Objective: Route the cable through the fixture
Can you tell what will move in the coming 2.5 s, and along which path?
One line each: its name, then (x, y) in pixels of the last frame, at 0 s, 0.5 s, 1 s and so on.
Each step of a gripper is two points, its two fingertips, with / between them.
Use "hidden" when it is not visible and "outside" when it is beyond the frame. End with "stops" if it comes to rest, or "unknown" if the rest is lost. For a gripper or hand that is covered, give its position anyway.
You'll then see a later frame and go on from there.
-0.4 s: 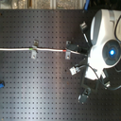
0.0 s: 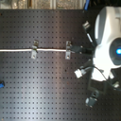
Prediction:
white cable with colored markers: (49, 50) (53, 50) (55, 50) (53, 48) (51, 48) (48, 49)
robot's right gripper: (94, 58)/(94, 56) (104, 57)/(105, 56) (111, 53)/(111, 52) (105, 51)/(106, 50) (100, 49)/(101, 48) (94, 50)/(95, 49)

